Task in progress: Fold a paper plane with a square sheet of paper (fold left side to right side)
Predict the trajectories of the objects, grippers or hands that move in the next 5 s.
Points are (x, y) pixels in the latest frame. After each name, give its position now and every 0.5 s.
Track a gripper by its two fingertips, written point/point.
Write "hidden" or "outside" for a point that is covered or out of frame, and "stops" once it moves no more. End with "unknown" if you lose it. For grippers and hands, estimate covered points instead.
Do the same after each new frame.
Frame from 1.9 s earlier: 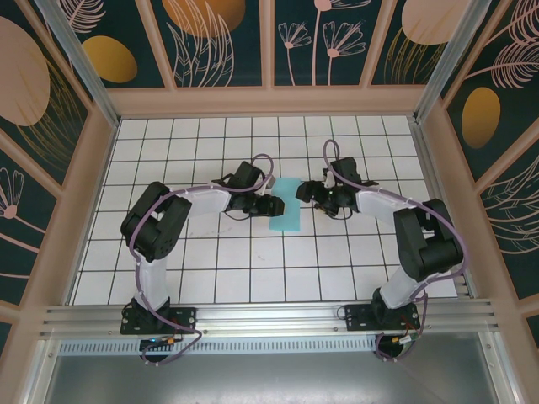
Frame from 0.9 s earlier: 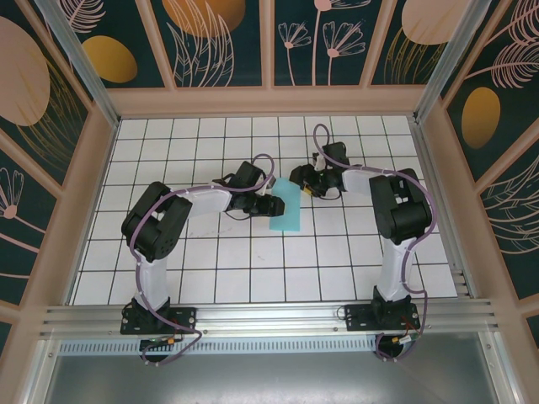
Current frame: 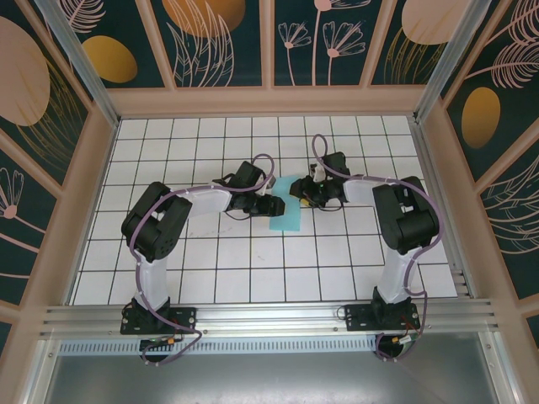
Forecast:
robot's left gripper: (270, 212)/(283, 211) (261, 200)/(276, 203) (271, 217)/(287, 225) (281, 216)/(299, 227) (284, 216)/(299, 225) (286, 220)/(290, 223) (287, 221)/(287, 221) (299, 212)/(299, 213) (296, 215)/(296, 215) (291, 214)/(291, 214) (285, 213)/(286, 213)
robot's right gripper: (289, 193)/(297, 198) (290, 196)/(296, 200) (287, 188)/(293, 193) (286, 189)/(291, 193) (284, 186)/(290, 191) (285, 187)/(290, 192) (286, 185)/(294, 191) (315, 186)/(321, 192) (305, 212)/(307, 213) (301, 218)/(303, 219) (302, 218)/(304, 220)

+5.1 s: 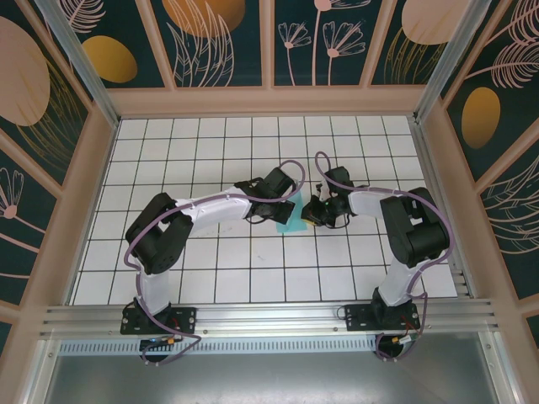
robot's right gripper: (302, 218)/(304, 220) (302, 219)/(304, 220) (302, 218)/(304, 220) (302, 218)/(304, 220) (302, 219)/(304, 220) (301, 218)/(303, 219) (301, 218)/(303, 219) (301, 217)/(303, 219) (298, 204)/(300, 205) (287, 204)/(288, 205) (288, 205)/(290, 206)

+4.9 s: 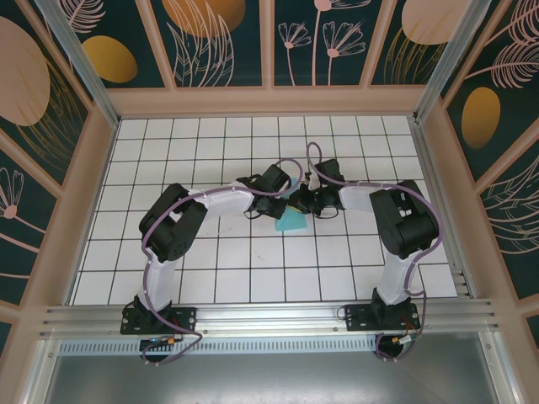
robot's right gripper: (288, 204)/(289, 205) (289, 207)/(291, 208) (290, 207)/(291, 208) (295, 209)/(297, 210) (298, 220)/(299, 221) (298, 220)/(300, 221) (298, 220)/(299, 221) (298, 220)/(299, 221) (298, 220)/(299, 221) (301, 212)/(303, 213) (287, 198)/(288, 198)

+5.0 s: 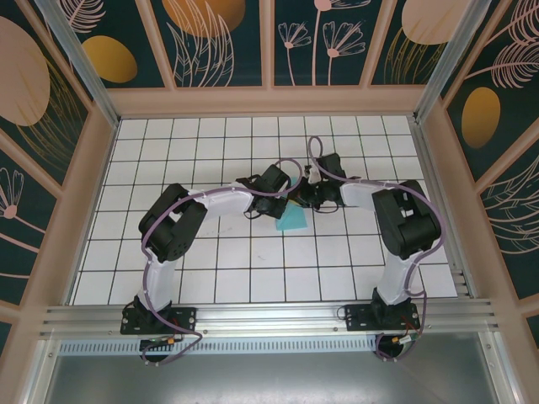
robot's left gripper: (276, 208)/(277, 208) (276, 208)/(277, 208) (276, 208)/(277, 208) (271, 201)/(279, 204) (281, 202)/(288, 205) (284, 219)/(291, 221) (283, 222)/(289, 224) stops
robot's right gripper: (287, 197)/(288, 198) (288, 203)/(289, 204) (291, 206)/(292, 207) (291, 206)/(292, 207) (291, 206)/(292, 207) (291, 206)/(292, 207) (291, 206)/(292, 207) (293, 205)/(294, 206) (292, 215)/(292, 216) (288, 210)/(288, 211) (287, 212)/(287, 212)

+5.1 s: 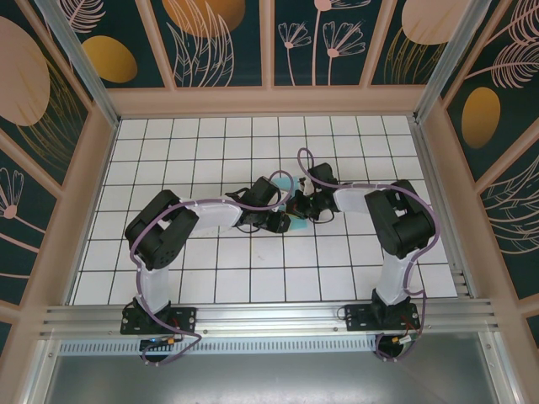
robot's left gripper: (282, 225)/(287, 226) (283, 223)/(288, 225) (284, 223)/(289, 224) (292, 213)/(298, 215) (288, 220)/(293, 222) (282, 229)/(286, 231) (282, 226)/(287, 228) (291, 220)/(295, 221) (283, 227)/(288, 229) (274, 221)/(281, 223) (274, 198)/(283, 198)
robot's right gripper: (287, 212)/(288, 212) (297, 202)/(297, 202) (297, 202)/(298, 202) (297, 202)/(298, 202) (297, 202)/(298, 202) (297, 202)/(298, 202) (297, 202)/(298, 202) (297, 202)/(297, 202) (297, 202)/(297, 202) (295, 196)/(300, 198) (307, 191)/(320, 197)

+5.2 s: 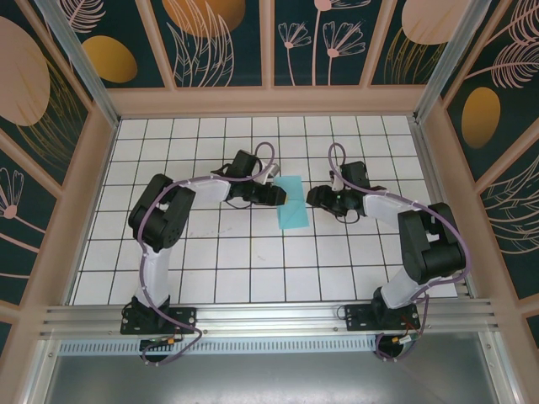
light blue folded paper: (291, 202) (291, 202) (290, 201) (290, 193) (287, 154) (278, 145) (271, 145) (265, 152) (260, 168) (270, 188) (275, 193)
robot's left gripper: (279, 200)/(286, 201) (282, 200)/(283, 200) (277, 198)/(278, 198) (253, 189)/(266, 187) (249, 170)/(259, 168) (264, 174)/(267, 172) (267, 174)/(267, 174) (254, 177)/(254, 177) (250, 196)/(251, 197) (267, 204)/(275, 209) (261, 180)/(281, 184)
robot's right gripper: (309, 200)/(322, 206) (304, 197)/(316, 203) (291, 199)/(300, 206) (291, 193)/(291, 194) (293, 153)/(294, 153) (278, 149)/(278, 150) (279, 151)/(280, 152) (338, 151)/(350, 158) (351, 177)/(364, 185) (348, 186)/(360, 194) (326, 189)/(338, 196)

